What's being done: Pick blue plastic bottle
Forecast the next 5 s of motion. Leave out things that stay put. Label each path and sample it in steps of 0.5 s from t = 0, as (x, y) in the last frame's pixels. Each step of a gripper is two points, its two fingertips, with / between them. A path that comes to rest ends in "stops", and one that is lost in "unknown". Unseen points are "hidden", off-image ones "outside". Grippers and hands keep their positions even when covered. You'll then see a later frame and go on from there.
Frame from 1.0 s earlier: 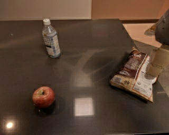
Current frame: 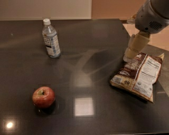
blue-labelled plastic bottle: (51, 40) (51, 40) (51, 40) (51, 40) (51, 40) (51, 40) (51, 40) (51, 40) (51, 40) (51, 37) (52, 30)
robot gripper: (126, 60)/(128, 22) (107, 55)/(110, 21) (88, 50)/(92, 20) (72, 47)/(77, 20) (62, 46)/(68, 21) (55, 45)/(64, 20) (51, 45)/(60, 21) (48, 45)/(56, 24) (48, 42)/(51, 30) (47, 39)/(51, 28) (48, 33)/(52, 21)

